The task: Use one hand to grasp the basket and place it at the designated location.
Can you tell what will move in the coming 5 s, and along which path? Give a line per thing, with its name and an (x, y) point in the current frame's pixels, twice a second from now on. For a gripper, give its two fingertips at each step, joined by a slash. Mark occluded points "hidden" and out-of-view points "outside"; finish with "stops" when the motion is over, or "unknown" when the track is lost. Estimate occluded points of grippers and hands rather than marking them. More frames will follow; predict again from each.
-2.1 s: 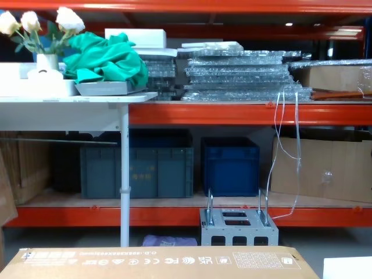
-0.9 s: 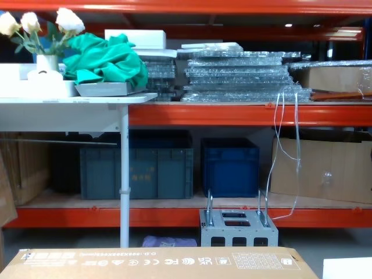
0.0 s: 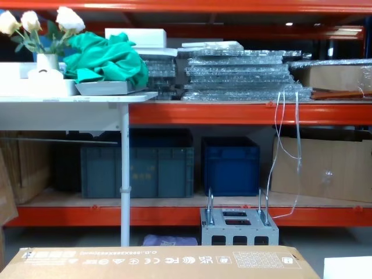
clear plastic basket with brown handle: hidden (362, 154) (338, 170) (314, 181) (286, 189) (261, 197) (247, 203) (245, 207) (246, 216) (245, 229) (242, 236)
black two-finger gripper: outside outside outside (357, 127)/(355, 123) (306, 135)/(306, 132) (263, 143)/(264, 139) (245, 151)/(245, 147) (252, 159)/(250, 155) (261, 182)/(259, 176) (263, 210)/(261, 203) (257, 222)/(256, 216)

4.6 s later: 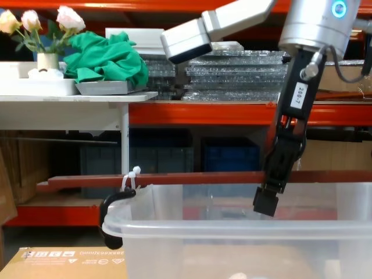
clear plastic basket with brown handle: (245, 231) (242, 237) (242, 235) (242, 232) (240, 243) (239, 251) (237, 256) stops
black two-finger gripper: (263, 214)/(262, 208) (256, 224)/(254, 218) (254, 222)/(253, 216) (252, 220)/(251, 214) (252, 244)/(252, 237) (255, 263)/(254, 258) (261, 276)/(259, 275) (263, 278)/(261, 278) (265, 278)/(262, 278) (267, 278)/(262, 278) (269, 278)/(259, 278)

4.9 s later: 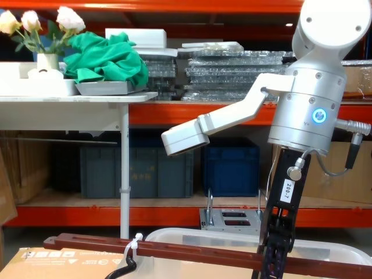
black two-finger gripper: (269, 278)/(259, 278) (269, 278)/(257, 278) (269, 278)/(259, 267) (270, 272)/(261, 251) (272, 235)/(265, 215) (276, 211)/(268, 192) (276, 204)/(268, 187) (273, 219)/(265, 199) (270, 239)/(261, 216) (271, 251)/(260, 226) (272, 278)/(261, 256)

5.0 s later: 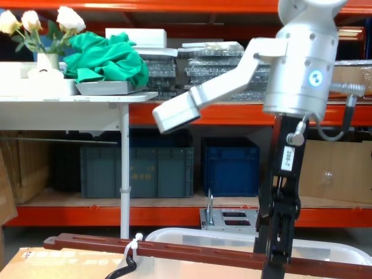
clear plastic basket with brown handle: (237, 259) (237, 259) (237, 259) (238, 259) (238, 261) (238, 261) (238, 260) (238, 260) (239, 259) (241, 252) (243, 243)
black two-finger gripper: (272, 278)/(261, 256) (273, 278)/(262, 267) (273, 278)/(259, 277) (269, 278)/(257, 278) (266, 278)/(258, 278) (265, 278)/(260, 278) (265, 278)/(261, 278) (264, 278)/(262, 278) (266, 278)/(263, 278) (267, 272)/(265, 269) (269, 264)/(268, 256)

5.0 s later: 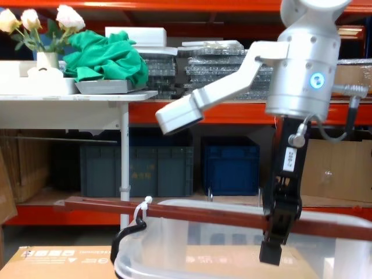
clear plastic basket with brown handle: (243, 243) (251, 231) (261, 222) (269, 212) (276, 199) (294, 188) (314, 178) (335, 173) (349, 170) hidden hidden
black two-finger gripper: (269, 264)/(268, 256) (276, 235)/(275, 229) (284, 210)/(282, 204) (293, 185)/(292, 181) (307, 153)/(306, 149) (342, 140)/(341, 136) (370, 129)/(369, 125) outside outside outside outside

